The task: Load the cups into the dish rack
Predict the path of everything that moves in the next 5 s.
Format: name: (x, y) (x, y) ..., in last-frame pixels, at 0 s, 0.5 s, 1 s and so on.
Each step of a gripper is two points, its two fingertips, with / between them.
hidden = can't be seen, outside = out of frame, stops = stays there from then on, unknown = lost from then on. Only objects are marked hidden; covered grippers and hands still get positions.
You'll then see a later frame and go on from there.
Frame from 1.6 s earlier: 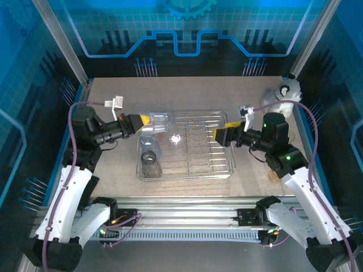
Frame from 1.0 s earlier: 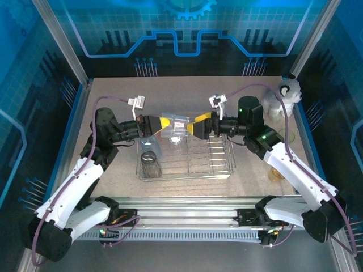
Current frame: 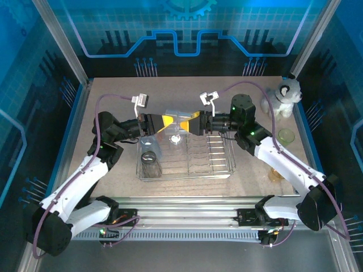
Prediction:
clear faceted cup: (179, 123) (179, 133) (179, 144) (179, 153) (179, 157) stops
robot's left gripper: (173, 119)/(173, 119) (168, 124)/(173, 121) (126, 133)/(144, 131) (121, 139)/(140, 136) (119, 139)/(138, 137) (117, 139)/(137, 138) (117, 140)/(137, 138) (118, 140)/(137, 139) (118, 140)/(137, 139) (118, 141)/(138, 139) (124, 141)/(142, 139)
robot's right gripper: (181, 125)/(184, 121) (183, 126)/(188, 123) (182, 145)/(192, 139) (174, 155)/(185, 146) (174, 160)/(184, 151) (173, 162)/(182, 152) (174, 162)/(185, 150) (173, 160)/(185, 147) (172, 158)/(185, 146) (199, 143)/(215, 136) (253, 133)/(266, 139)

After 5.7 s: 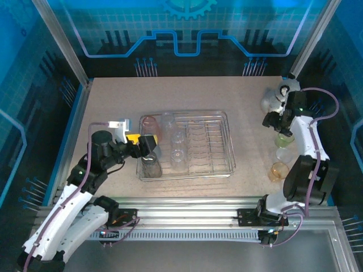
green cup: (285, 138) (285, 138) (285, 138) (277, 130) (258, 111) (220, 106) (204, 108) (200, 112) (198, 114) (195, 117) (187, 120)
robot's left gripper: (140, 135)/(156, 137) (153, 132)/(167, 133) (157, 129)/(170, 132) (157, 128)/(170, 131) (164, 122)/(173, 123) (186, 118)/(189, 119) (196, 114)/(198, 113) (201, 117)/(203, 116) (199, 118)/(201, 118) (190, 120)/(197, 121) (181, 123)/(189, 124)
robot's right gripper: (267, 123)/(280, 129) (273, 130)/(283, 133) (277, 134)/(281, 135) (278, 136)/(279, 136) (265, 109)/(265, 109) (225, 105)/(225, 105) (211, 107)/(211, 107) (208, 110)/(208, 110) (208, 113)/(208, 113) (217, 113)/(223, 114) (229, 134)/(237, 134)

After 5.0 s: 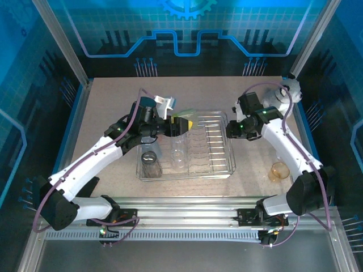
clear faceted cup: (179, 159) (179, 159) (179, 159) (172, 161) (165, 163) (162, 164) stops
green cup: (187, 120) (185, 121) (184, 121) (190, 124) (195, 126) (202, 130) (203, 132) (203, 133) stops
wire dish rack: (185, 146) (185, 146) (185, 146) (179, 148) (173, 150) stops
smoky gray cup: (151, 164) (151, 164) (151, 164) (144, 166) (138, 167) (135, 168) (135, 168) (135, 168) (135, 168) hidden hidden
light blue cup: (151, 147) (151, 147) (151, 147) (145, 148) (140, 150) (137, 150) (137, 150) hidden hidden hidden hidden
clear cup: (179, 141) (179, 141) (179, 141) (173, 142) (167, 144) stops
robot's left gripper: (181, 123)/(190, 124) (178, 124)/(187, 125) (178, 123)/(187, 125) (178, 124)/(188, 126) (181, 126)/(192, 129) (195, 131)/(204, 136) (196, 131)/(205, 137) (196, 129)/(203, 137) (198, 132)/(203, 141) (197, 128)/(204, 140) (196, 124)/(205, 140)
robot's right gripper: (229, 134)/(237, 134) (230, 143)/(235, 143) (231, 147)/(231, 147) (220, 152)/(220, 152) (222, 149)/(229, 149) (246, 146)/(254, 146) (246, 149)/(256, 150) stops

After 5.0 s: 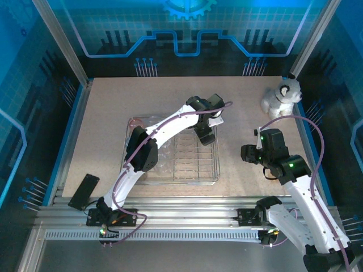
frosted translucent cup: hidden hidden (283, 156) (283, 156) (281, 153) (269, 143) (248, 131) (227, 118) (217, 115) (215, 119) (210, 125)
robot's left gripper: (197, 124)/(205, 140) (189, 116)/(201, 133) (177, 122)/(195, 135) (188, 127)/(203, 139) (189, 132)/(203, 144) (197, 133)/(209, 145) (215, 124)/(222, 133) (212, 116)/(219, 122) (211, 115)/(216, 119) (210, 116)/(213, 118) (203, 118)/(211, 121)
robot's right gripper: (245, 150)/(258, 150) (258, 146)/(270, 150) (271, 150)/(282, 155) (272, 152)/(281, 155) (275, 150)/(276, 150) (262, 135)/(262, 135) (241, 110)/(241, 110) (231, 110)/(231, 110) (219, 115)/(219, 115) (217, 117)/(217, 117) (232, 108)/(250, 109)

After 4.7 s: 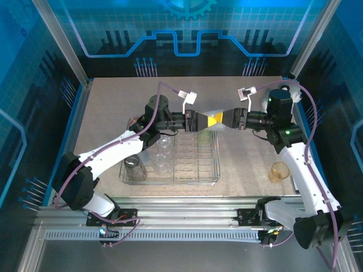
frosted translucent cup: (214, 120) (208, 128) (204, 142) (205, 145) (206, 148) stops
amber cup: (278, 172) (278, 172) (278, 172) (278, 172) (278, 172) (278, 172) (278, 172) (278, 172) (278, 172) (277, 170) (272, 157)
robot's left gripper: (211, 118)/(214, 120) (200, 124)/(209, 129) (196, 138)/(204, 145) (198, 145)/(206, 153) (200, 143)/(208, 153) (198, 143)/(208, 154) (198, 142)/(210, 155) (187, 139)/(202, 154) (182, 138)/(199, 149) (184, 141)/(200, 153) (184, 141)/(200, 153)
robot's right gripper: (216, 116)/(219, 116) (259, 112)/(281, 118) (267, 125)/(288, 133) (266, 127)/(288, 135) (266, 128)/(288, 135) (266, 129)/(288, 136) (268, 130)/(290, 137) (265, 133)/(286, 142) (265, 148)/(279, 157) (270, 160)/(281, 167) (268, 166)/(273, 169)

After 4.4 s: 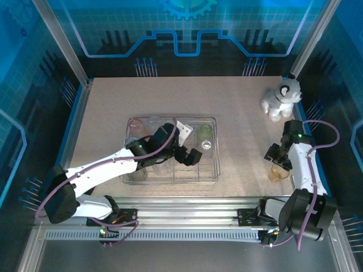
amber cup: (278, 172) (273, 160) (267, 148) (258, 134) (234, 118) (218, 120) (213, 122) (211, 123) (201, 134) (200, 154) (203, 164)
robot's left gripper: (183, 142)/(199, 153) (184, 141)/(200, 153) (186, 142)/(201, 153) (199, 131)/(208, 138) (213, 127)/(214, 125) (214, 122)/(215, 124) (214, 122)/(215, 124) (212, 125)/(216, 128) (200, 128)/(209, 134) (192, 149)/(201, 158) (196, 159)/(204, 169)
robot's right gripper: (269, 159)/(280, 165) (268, 165)/(275, 169) (268, 161)/(268, 161) (255, 128)/(255, 128) (233, 112)/(233, 112) (219, 118)/(219, 119) (214, 119)/(214, 119) (212, 122)/(216, 123) (236, 122)/(250, 122) (259, 129)/(281, 133) (262, 133)/(285, 137)

